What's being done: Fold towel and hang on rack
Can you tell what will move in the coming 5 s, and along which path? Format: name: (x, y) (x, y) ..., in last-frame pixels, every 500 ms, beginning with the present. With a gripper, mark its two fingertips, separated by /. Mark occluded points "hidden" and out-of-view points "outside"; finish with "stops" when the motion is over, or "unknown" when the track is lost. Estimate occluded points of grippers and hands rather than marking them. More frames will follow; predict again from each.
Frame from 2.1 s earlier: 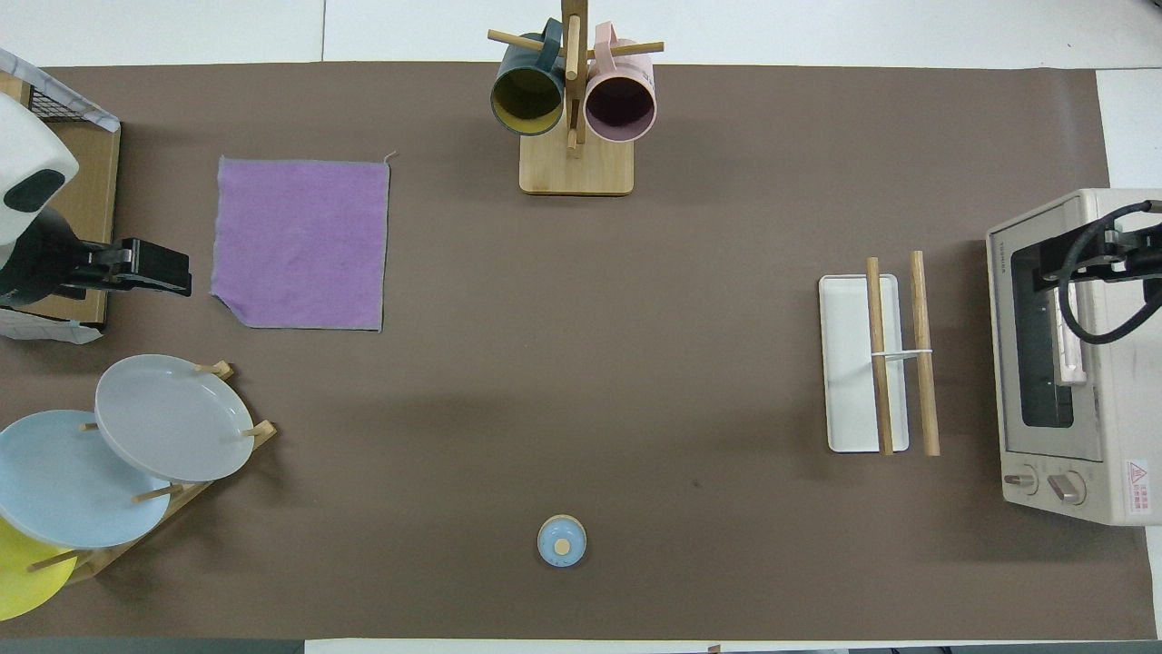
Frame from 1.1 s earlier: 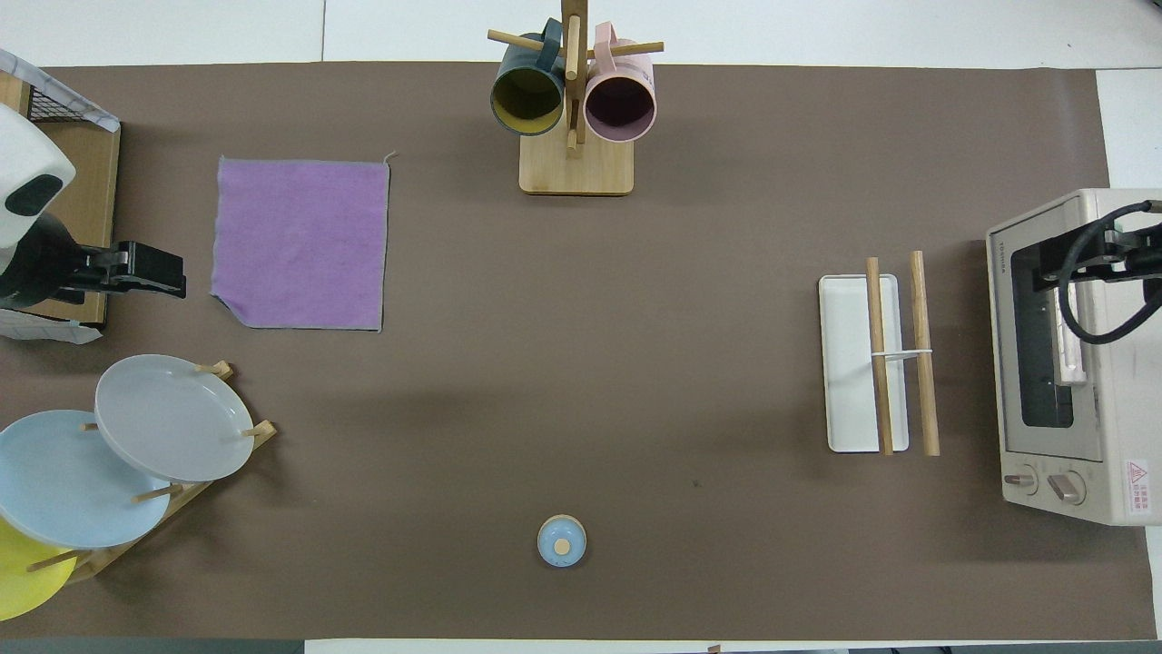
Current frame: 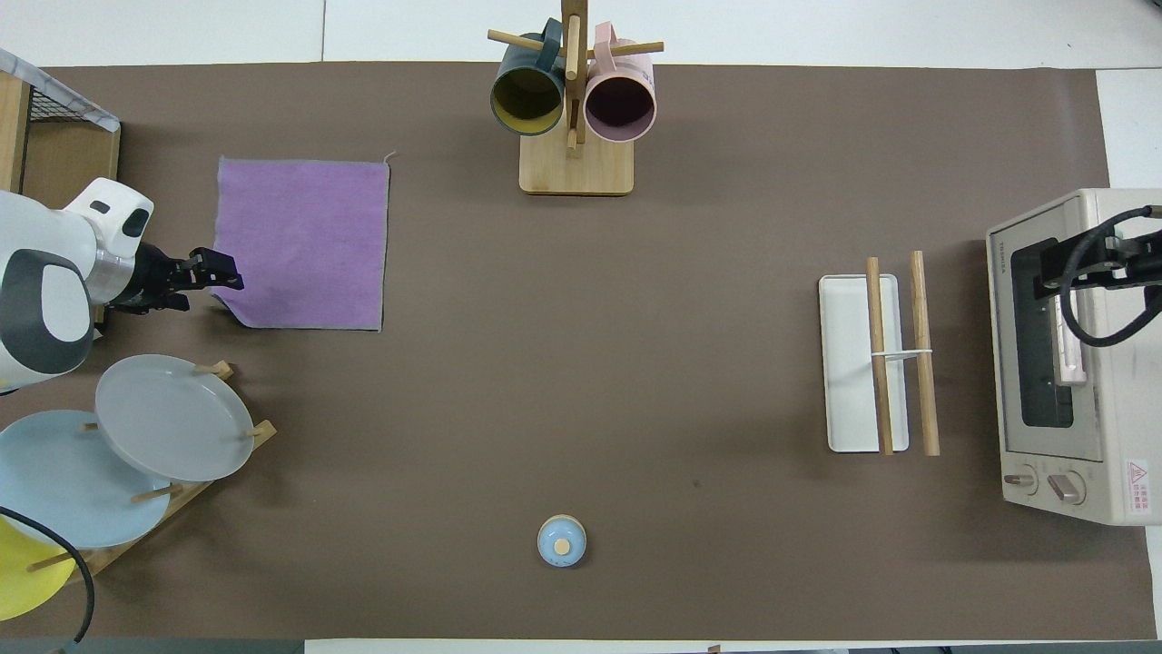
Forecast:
purple and grey towel: (301, 243) (301, 243) (301, 243) (301, 243) (301, 243) (310, 246) (343, 256) (369, 266) (378, 271) stops
robot's left gripper: (236, 278)/(184, 298) (235, 277)/(192, 294) (226, 277)/(197, 289) (231, 287)/(204, 298) (221, 294)/(219, 295) (211, 292)/(210, 292) (322, 289)/(321, 289) (409, 331)/(407, 330) (409, 314)/(373, 312) (380, 294)/(319, 305) (384, 306)/(337, 325)
robot's right gripper: (1149, 297)/(1044, 287) (1138, 309)/(1032, 304) (1087, 292)/(984, 297) (1063, 297)/(965, 300) (1057, 297)/(961, 301) (1057, 307)/(960, 310) (1061, 330)/(964, 333) (1065, 345)/(968, 348) (1065, 345)/(967, 348) (1028, 350)/(938, 346) (959, 362)/(879, 330)

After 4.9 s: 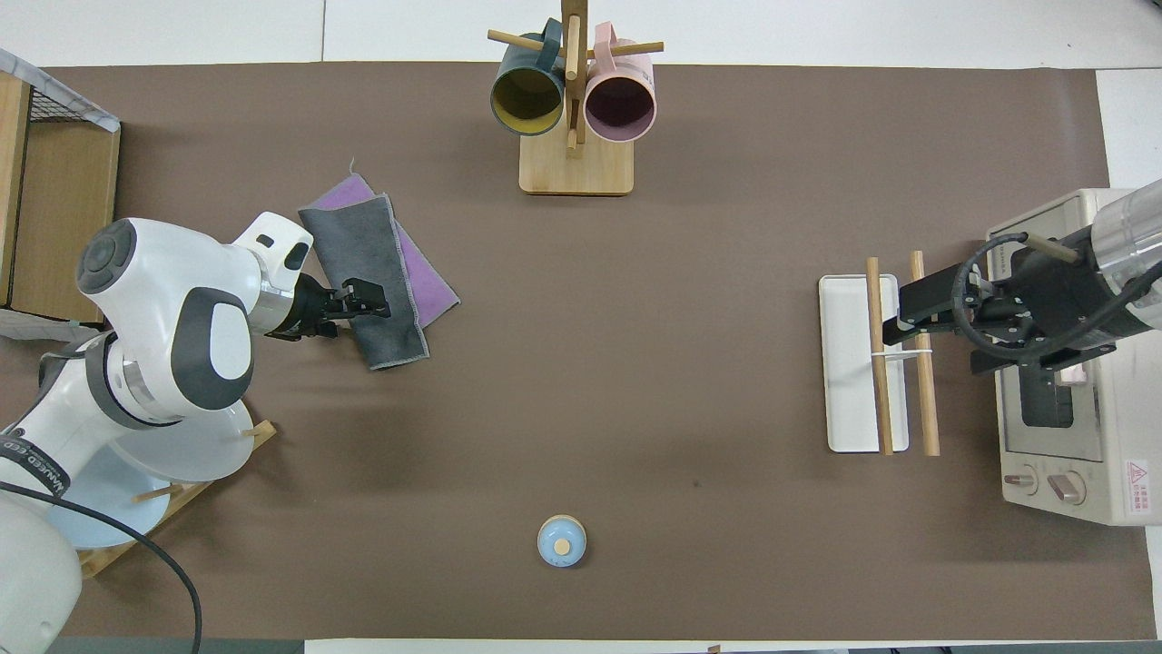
purple and grey towel: (378, 273) (378, 273) (378, 273) (378, 273) (372, 267) (383, 294) (462, 313) (493, 340) (496, 342) stops
robot's left gripper: (383, 306)/(334, 325) (386, 317)/(348, 333) (378, 326)/(360, 334) (370, 331)/(368, 331) (359, 298)/(357, 299) (361, 278)/(360, 280) (444, 292)/(443, 295) (488, 317)/(488, 319) (495, 321)/(495, 324) stops
robot's right gripper: (970, 362)/(888, 334) (925, 360)/(855, 308) (901, 354)/(840, 289) (852, 350)/(793, 281) (773, 331)/(731, 244) (703, 356)/(678, 260) (588, 385)/(571, 287) (550, 410)/(533, 316) (536, 395)/(522, 307) (532, 379)/(520, 321) (526, 349)/(525, 348)

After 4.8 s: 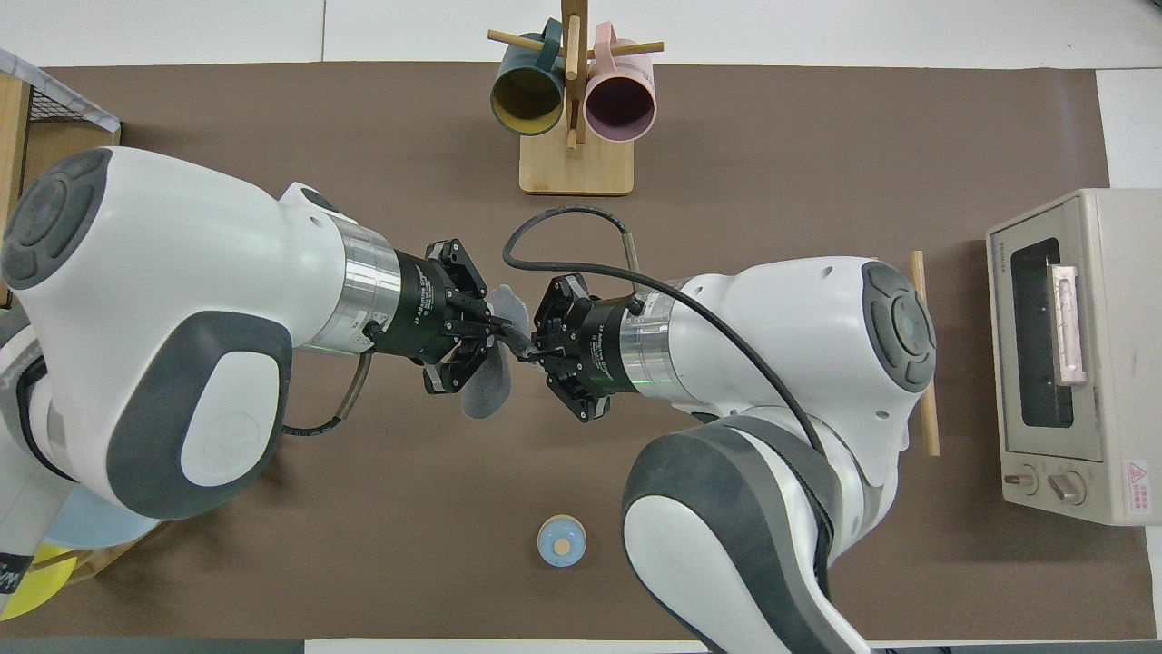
purple and grey towel: (496, 349) (499, 356) (519, 377) (692, 401) (814, 424) (871, 425) (905, 410) (927, 393) (941, 380) (944, 376) (920, 382)
robot's left gripper: (499, 324)/(499, 327) (504, 321)/(504, 339) (480, 281)/(462, 368) (328, 250)/(284, 321) (238, 261)/(166, 298) (167, 280)/(77, 292) (169, 304)/(75, 310) (171, 307)/(77, 312) (166, 303)/(71, 308) stops
robot's right gripper: (525, 353)/(524, 347) (528, 346)/(528, 345) (545, 379)/(545, 378) (741, 405)/(740, 404) (859, 412)/(857, 412) (933, 409)/(932, 409) (989, 373)/(988, 374) (1016, 350)/(1014, 350) (1028, 334)/(1027, 335) (1038, 336)/(1036, 336) (1055, 331)/(1022, 341)

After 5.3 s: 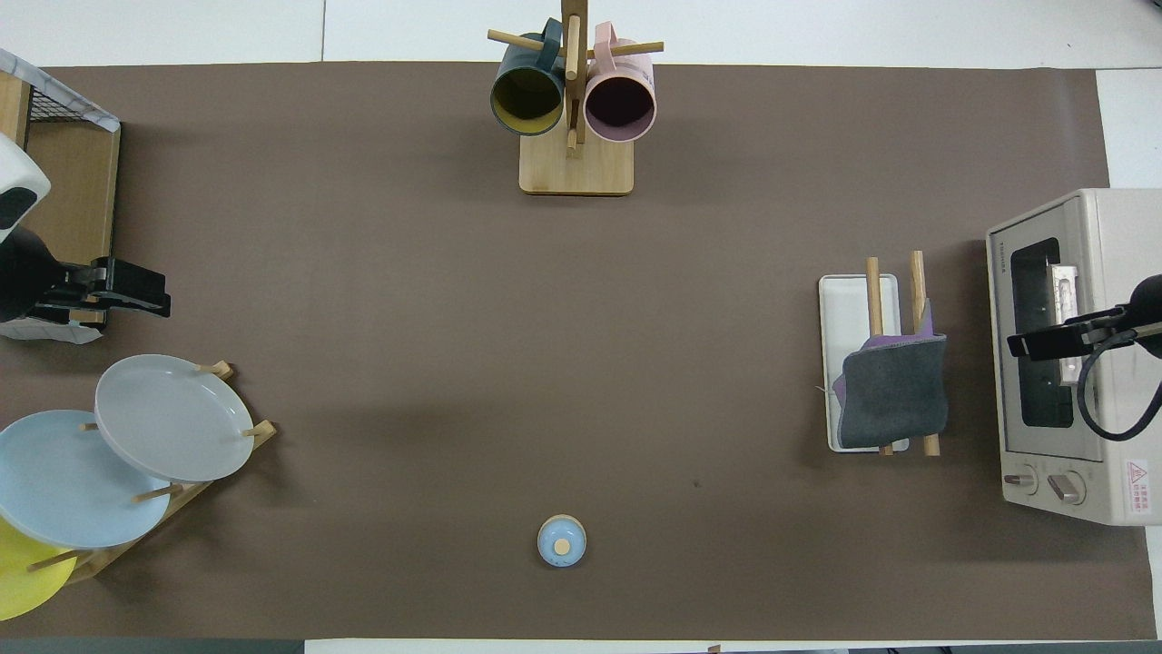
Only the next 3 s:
robot's right gripper: (1075, 328)/(1015, 345) (1094, 314)/(1012, 334) (1107, 326)/(1013, 338) (1111, 281)/(1014, 295) (1114, 284)/(1015, 298) (1114, 283)/(1013, 299) (1094, 275)/(996, 290)

